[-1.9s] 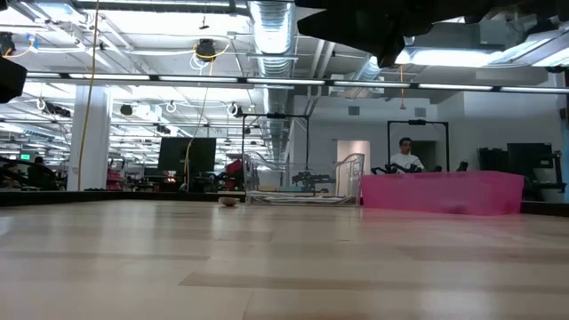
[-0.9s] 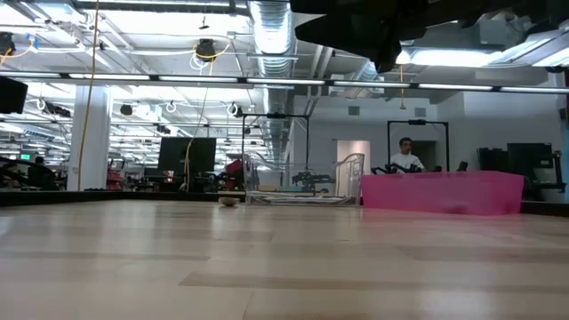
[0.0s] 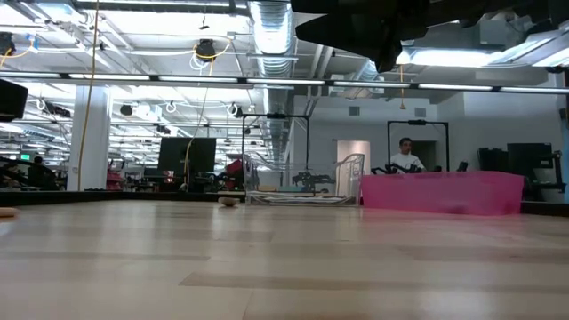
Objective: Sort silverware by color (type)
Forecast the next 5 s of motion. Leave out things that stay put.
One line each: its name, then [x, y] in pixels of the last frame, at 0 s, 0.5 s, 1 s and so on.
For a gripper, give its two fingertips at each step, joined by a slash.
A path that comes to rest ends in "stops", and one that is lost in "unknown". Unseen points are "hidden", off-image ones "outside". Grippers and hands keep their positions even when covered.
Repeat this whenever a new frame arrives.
orange-handled spoon: [4, 212] [23, 197] [58, 172] [123, 126] [164, 72] [168, 29] [144, 14] [133, 12] [130, 12] [126, 14] [131, 21]
robot's left gripper: outside outside [81, 168]/[82, 166] [186, 111]/[186, 107] [239, 47]/[238, 40] outside outside outside outside outside outside
robot's right gripper: [297, 3]/[301, 30] outside outside outside outside outside outside outside outside outside outside

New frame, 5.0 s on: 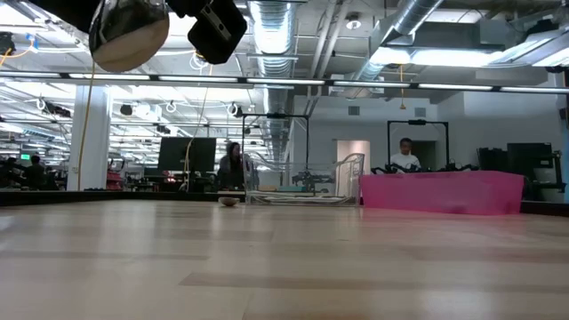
orange-handled spoon: [131, 21] [133, 25] [147, 34] [312, 50] hidden hidden hidden hidden hidden hidden hidden
robot's left gripper: outside outside outside outside [261, 15]/outside [263, 25]/outside [267, 32]/outside [265, 38]/outside [267, 42]/outside stops

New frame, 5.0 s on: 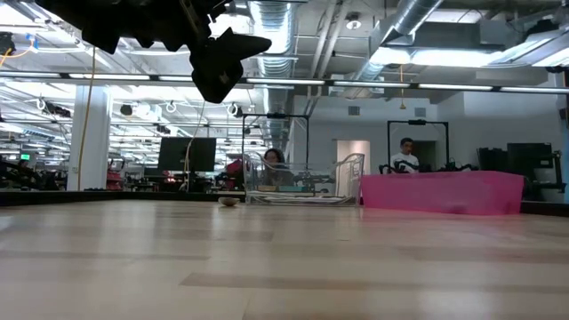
green-handled spoon: [229, 202] [229, 202] [229, 202] [229, 202] [229, 202] [229, 202] [229, 202] [229, 202] [226, 202] [216, 199] [210, 151]
robot's left gripper: [267, 42]/outside [267, 42]/outside [267, 42]/outside [267, 42]/outside [266, 41]/outside [220, 115]/[229, 113] [224, 166]/[222, 177] [227, 193]/[225, 206] [222, 206]/[222, 211] [206, 208]/[206, 208] [203, 145]/[203, 145]
robot's right gripper: outside outside outside outside outside outside/[521, 9] [518, 4]/[495, 17] [504, 6]/[483, 18] outside/[474, 8] outside outside

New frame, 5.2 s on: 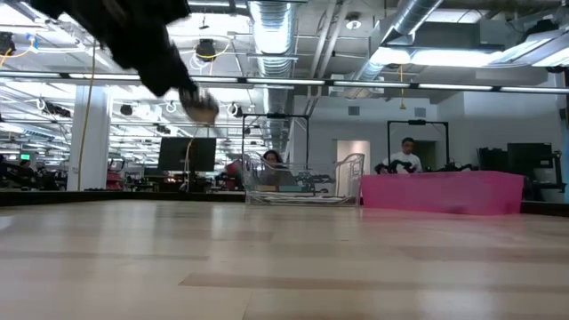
green-handled spoon: [211, 126] [236, 58] [239, 45] [241, 35] [243, 29] [243, 26] [247, 24] [259, 23] [282, 34] [290, 66] [293, 99]
robot's left gripper: [196, 99]/[196, 99] outside outside outside outside outside outside outside [187, 13]/outside [187, 14]/outside [182, 26]/[170, 10]
robot's right gripper: outside outside outside [227, 21]/[234, 30] outside [245, 29]/[251, 33] [249, 37]/[249, 37] [261, 32]/[261, 33] [289, 37]/[290, 36] [299, 71]/[299, 70] [297, 104]/[297, 103]

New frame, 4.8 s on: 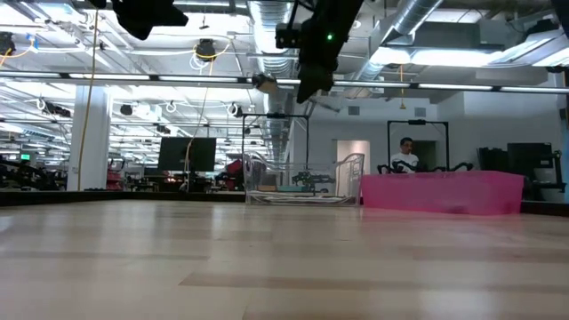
green-handled spoon: [295, 93] [289, 109] [296, 158] [302, 169] [306, 175] [306, 183] [305, 190] stops
robot's left gripper: [185, 20]/[173, 3] [181, 28]/[169, 13] [182, 32]/[171, 19] [183, 33]/[173, 20] [183, 33]/[173, 20] [183, 33]/[173, 20] [183, 33]/[173, 21] [184, 33]/[173, 21] [195, 5]/outside [195, 13]/outside outside
robot's right gripper: [302, 99]/[302, 98] [294, 118]/[294, 117] [299, 160]/[299, 159] [306, 179]/[307, 178] [309, 179]/[309, 179] [311, 181]/[311, 180] [311, 181]/[311, 179] [310, 135]/[310, 133] [338, 3]/[339, 12] outside outside

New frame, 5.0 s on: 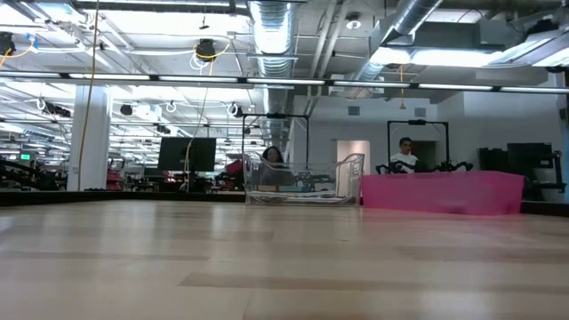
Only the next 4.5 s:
robot's left gripper: outside outside outside outside [112, 21]/outside [116, 45]/[89, 22] [114, 50]/[86, 30] [120, 52]/[94, 34] stops
robot's right gripper: outside outside outside [473, 8]/[463, 26] [465, 69]/[455, 81] [465, 75]/[453, 87] [462, 93]/[451, 102] [462, 105]/[451, 112] stops

